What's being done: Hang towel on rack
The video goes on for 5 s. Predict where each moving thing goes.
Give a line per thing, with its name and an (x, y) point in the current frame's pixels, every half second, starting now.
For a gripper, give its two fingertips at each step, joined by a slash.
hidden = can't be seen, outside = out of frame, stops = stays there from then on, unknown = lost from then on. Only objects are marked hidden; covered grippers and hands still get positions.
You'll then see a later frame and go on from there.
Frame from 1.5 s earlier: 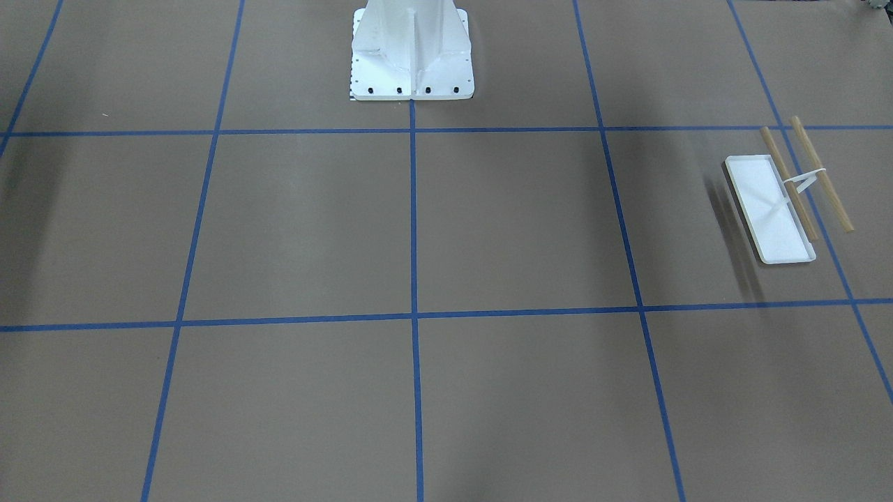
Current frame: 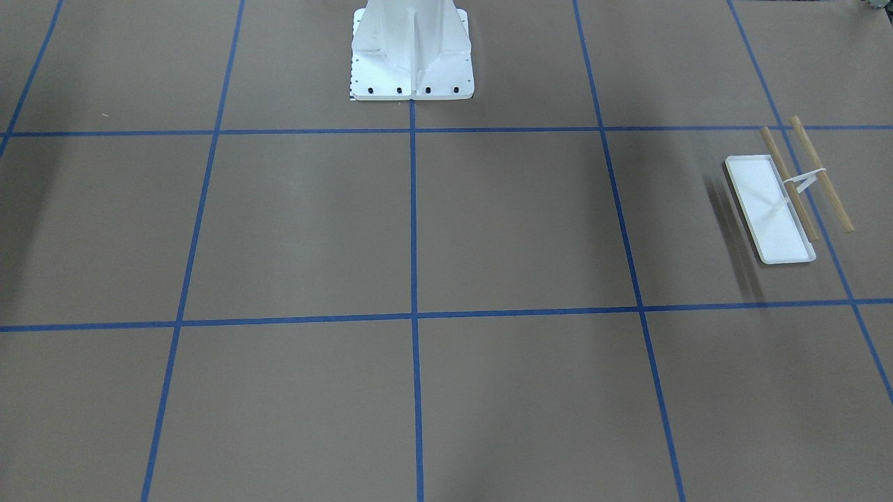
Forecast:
robot's left gripper: outside outside outside outside outside outside outside outside outside outside (873, 239)/(838, 259)

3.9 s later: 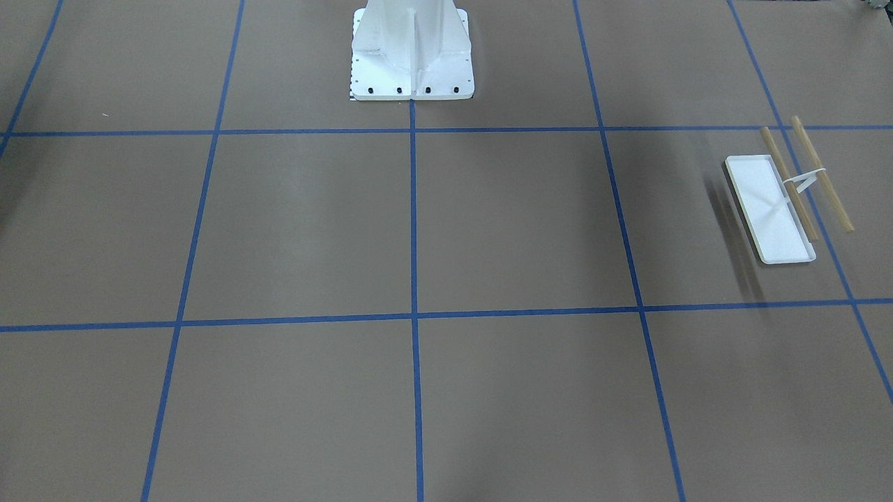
blue towel: hidden hidden hidden (28, 218) (101, 209) (191, 199) (314, 185) (376, 177) (380, 176) (383, 175) (394, 174)
robot's left gripper: outside outside (889, 236)/(853, 255) (763, 246)/(732, 274) (658, 233)/(632, 269) (551, 194)/(527, 236) (481, 164)/(449, 201) (443, 151)/(407, 182) (421, 145)/(392, 171) (399, 157)/(398, 158) (406, 159)/(405, 160)
robot's right gripper: outside outside outside outside (48, 174)/(47, 175) (170, 178)/(168, 179) (343, 151)/(340, 152) (378, 139)/(376, 140) (383, 137)/(381, 138) stops

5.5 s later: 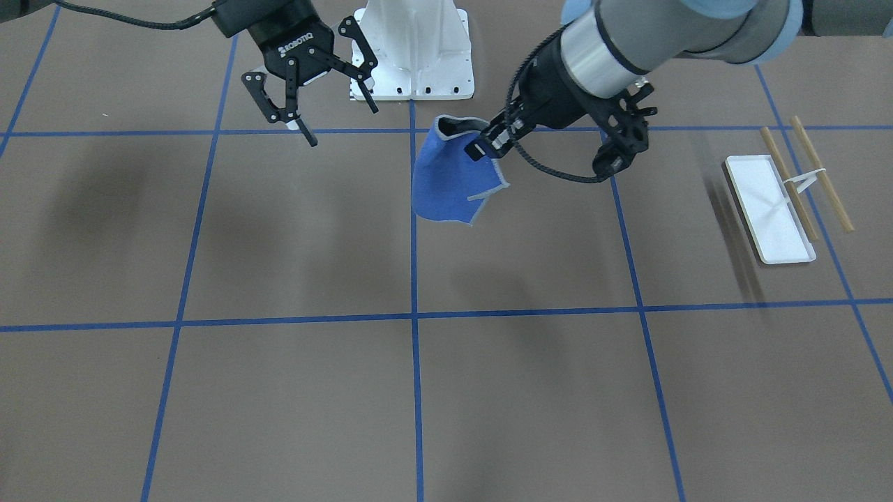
blue towel: (455, 172) (548, 170) (641, 169) (712, 170) (757, 174) (802, 177) (820, 175) (816, 176) (804, 181) (793, 187) (793, 187)
robot's left gripper: (473, 153)/(472, 154) (570, 142)/(569, 143) (664, 147)/(664, 148) (750, 153)/(750, 153) (819, 173)/(819, 174) (858, 168)/(857, 169) (867, 154)/(866, 154) (880, 162)/(869, 168) outside outside outside
robot's right gripper: (377, 117)/(323, 146) (275, 170)/(206, 199) (162, 250)/(84, 278) (23, 288)/outside outside outside outside outside outside outside outside

